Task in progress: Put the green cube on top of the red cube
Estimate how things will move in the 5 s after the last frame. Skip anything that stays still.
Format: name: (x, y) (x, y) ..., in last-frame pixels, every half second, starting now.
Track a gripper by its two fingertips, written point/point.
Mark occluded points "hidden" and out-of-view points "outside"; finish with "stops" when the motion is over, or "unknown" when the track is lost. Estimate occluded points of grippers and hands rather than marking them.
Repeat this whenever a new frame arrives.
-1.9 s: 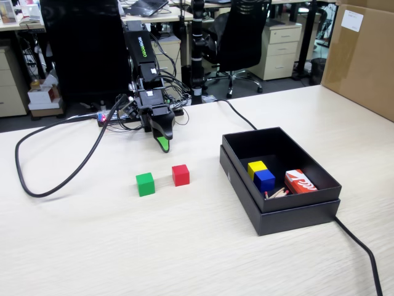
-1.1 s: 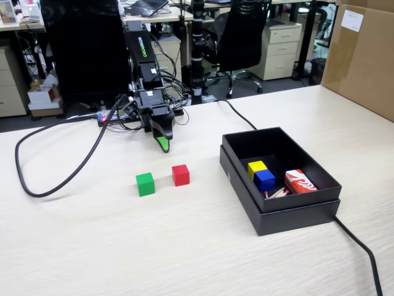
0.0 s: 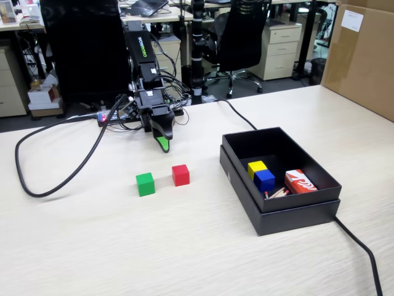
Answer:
green cube: (145, 184) (145, 184) (145, 184) (145, 184) (145, 184) (145, 184) (145, 183) (165, 152) (179, 143) (183, 156) (181, 158)
black robot gripper: (170, 139)/(166, 152) (169, 138)/(164, 143) (154, 134)/(148, 136) (151, 157)/(147, 152) (148, 179)/(145, 168) (145, 197)/(144, 181) (142, 195)/(143, 182) (163, 165)/(162, 153) (177, 155)/(177, 144) (180, 167)/(180, 156) (179, 170)/(179, 158)

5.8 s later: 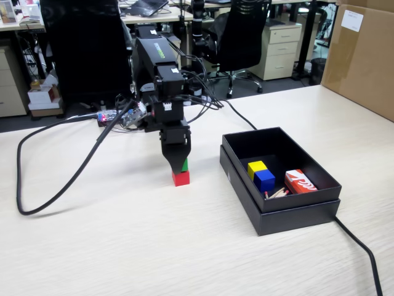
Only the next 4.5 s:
black robot gripper: (176, 174)/(177, 162) (176, 174)/(177, 162) (177, 175)/(178, 163) (179, 168)/(176, 156) (173, 155)/(170, 148) (164, 140)/(161, 140) (163, 136)/(160, 142) (166, 138)/(163, 151) stops

